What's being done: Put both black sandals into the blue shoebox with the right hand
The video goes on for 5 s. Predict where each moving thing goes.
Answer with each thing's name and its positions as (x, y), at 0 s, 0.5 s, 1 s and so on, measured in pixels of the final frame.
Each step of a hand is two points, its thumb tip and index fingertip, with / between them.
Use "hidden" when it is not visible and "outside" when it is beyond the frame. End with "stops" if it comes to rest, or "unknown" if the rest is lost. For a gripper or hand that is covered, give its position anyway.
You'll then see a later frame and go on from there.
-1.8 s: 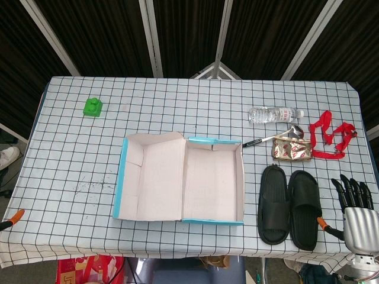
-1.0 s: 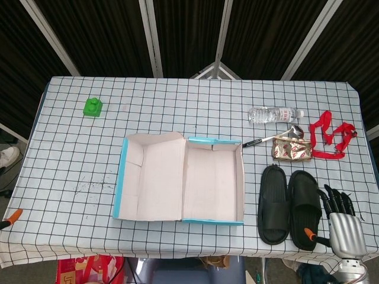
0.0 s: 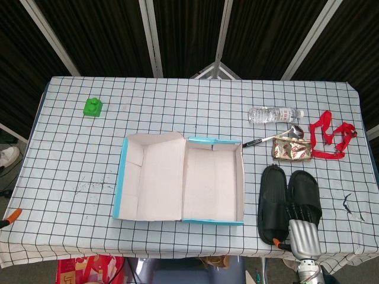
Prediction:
black sandal: (274, 205) (274, 205) (273, 204) (272, 203) (273, 200) (274, 182) (260, 169) (228, 173) (215, 176) (205, 182) (203, 178)
right robot hand: (274, 239)/(287, 205) (275, 234)/(285, 199) (273, 229)/(281, 193) (273, 228)/(281, 193) (274, 225)/(283, 190) (275, 211)/(286, 179) (262, 200)/(273, 166) (233, 201)/(237, 163) (218, 198)/(226, 163) (208, 202)/(216, 170) (205, 196)/(214, 168)

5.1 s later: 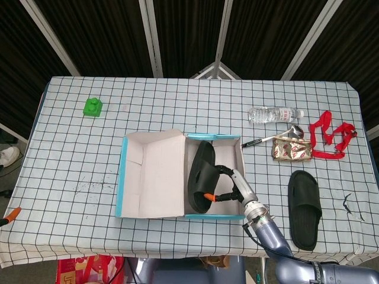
right robot hand: (205, 195)/(214, 167) (204, 197)/(214, 170) (204, 199)/(214, 173) (205, 203)/(215, 178) (204, 206)/(215, 179) (202, 206)/(211, 177) (203, 205)/(209, 173) (203, 209)/(206, 171) (205, 209)/(209, 169) (209, 211)/(211, 170) (223, 205)/(229, 163)

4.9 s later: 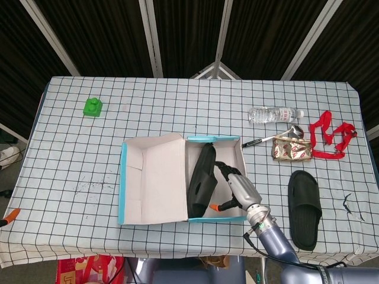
black sandal: (304, 210) (304, 210) (304, 210) (304, 210) (304, 210) (304, 210) (304, 208) (305, 208) (304, 208) (300, 203) (290, 192)
left robot hand: (19, 209)/(0, 175) (21, 210)/(0, 175) (22, 209)/(0, 174) (22, 204)/(4, 166) (22, 196)/(6, 157) (20, 191)/(1, 152) stops
right robot hand: (210, 205)/(215, 163) (276, 205)/(287, 160) (309, 205)/(316, 162) (315, 202)/(314, 162) (313, 204)/(311, 167) (305, 207)/(304, 172) (308, 205)/(305, 170) (308, 205)/(305, 171) (306, 201)/(304, 173) (302, 194)/(302, 168) (295, 184)/(296, 157)

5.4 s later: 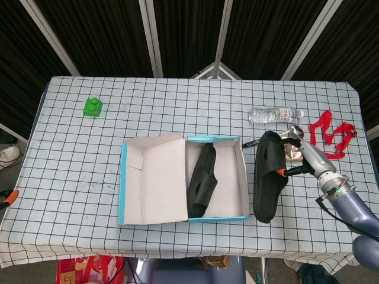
black sandal: (201, 181) (201, 181) (201, 181) (200, 184) (198, 186) (198, 187) (199, 188) (202, 189) stops
black sandal: (269, 176) (237, 165) (222, 168) (217, 175) (216, 182) (217, 183) (219, 184) (221, 185) stops
open blue shoebox: (184, 179) (184, 179) (184, 179) (183, 182) (182, 184) (182, 185) (183, 185) (185, 188) stops
right robot hand: (278, 171)/(281, 141) (247, 167)/(244, 131) (231, 170)/(228, 136) (227, 176)/(223, 144) (226, 182)/(221, 151) (226, 183)/(220, 153) (229, 184)/(222, 155) (231, 185)/(224, 156) (231, 186)/(224, 157) (231, 186)/(223, 153) (231, 189)/(223, 152)

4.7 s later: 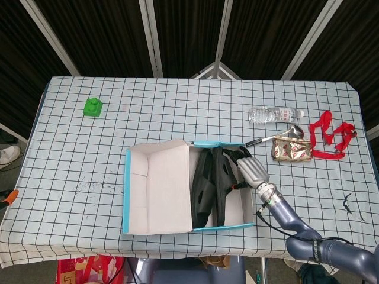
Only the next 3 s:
right robot hand: (232, 187)/(222, 151) (231, 190)/(224, 152) (232, 191)/(224, 152) (233, 192)/(224, 153) (234, 192)/(226, 150) (260, 180)/(255, 148) (320, 188)/(320, 157)

